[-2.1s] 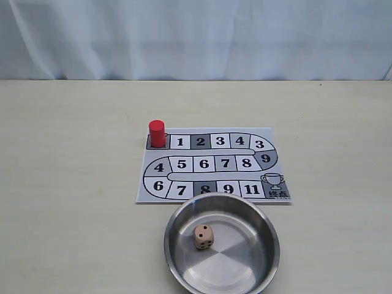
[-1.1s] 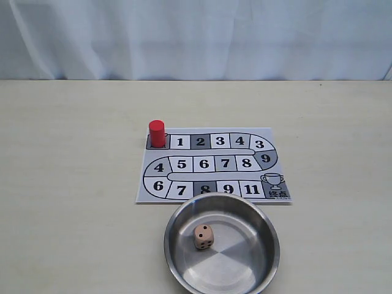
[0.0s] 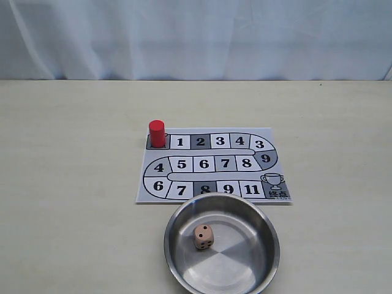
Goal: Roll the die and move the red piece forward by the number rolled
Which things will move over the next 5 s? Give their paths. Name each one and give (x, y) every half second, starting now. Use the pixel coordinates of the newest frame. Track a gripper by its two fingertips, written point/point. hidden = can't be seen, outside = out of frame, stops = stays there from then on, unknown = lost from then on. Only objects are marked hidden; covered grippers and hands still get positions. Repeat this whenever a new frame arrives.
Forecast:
black robot gripper: outside (37, 143)/(42, 133) (96, 197)/(112, 175) (176, 238)/(184, 215) (221, 260)/(224, 234) (222, 260)/(226, 232) (221, 263)/(225, 234) (220, 265)/(224, 236) (217, 267)/(219, 238) (216, 267)/(216, 241) (201, 235)/(202, 214)

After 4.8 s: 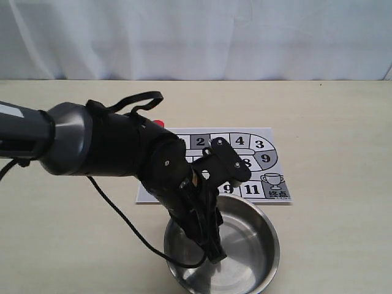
black robot gripper: (217, 257)/(219, 233) (175, 204)/(176, 186) (133, 182)/(131, 165) (117, 179)/(113, 162) (120, 175)/(119, 156) (121, 173)/(124, 153) (117, 163)/(114, 147) (105, 167)/(97, 154) (97, 179)/(90, 167) stops

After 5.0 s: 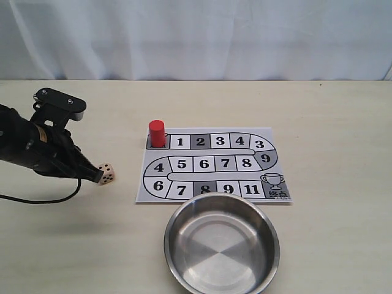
red cylinder piece: (157, 134) (157, 134) (157, 134) (157, 134) (157, 134) (157, 133) (157, 132) (157, 131) (176, 122) (178, 134) (182, 129)
black robot gripper: (98, 178)/(91, 168) (109, 157)/(105, 146) (120, 137)/(119, 124) (135, 121)/(135, 107) (164, 123)/(163, 109) (176, 125)/(172, 111) (175, 127)/(168, 113) (175, 128)/(165, 116) (194, 126)/(184, 112) (197, 140)/(187, 125) (202, 133)/(192, 119)

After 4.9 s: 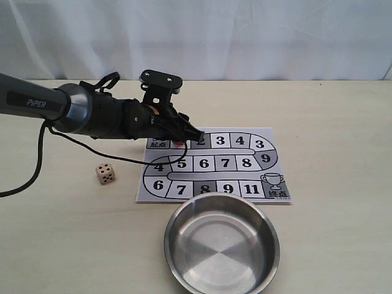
red cylinder piece: (178, 133) (198, 113) (197, 128) (211, 121) (217, 130) (219, 129) (229, 120) (237, 126) (236, 133) stops
black robot gripper: (198, 137)/(188, 123) (217, 116)/(207, 103) (217, 132)/(207, 118) (231, 124)/(220, 109) (238, 134)/(228, 120) (240, 134)/(230, 119) (251, 125)/(241, 111) (258, 134)/(248, 119) (257, 143)/(247, 127) (259, 138)/(249, 121) (261, 130)/(254, 112)

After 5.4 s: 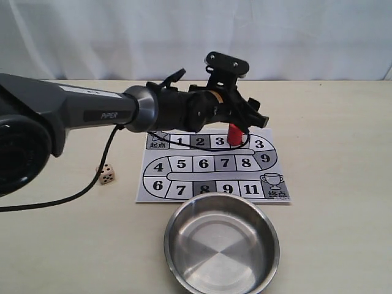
black robot gripper: (263, 124)/(257, 105) (216, 117)/(210, 102) (170, 110)/(163, 100) (94, 106)/(98, 91) (23, 94)/(49, 69) outside outside outside outside outside outside

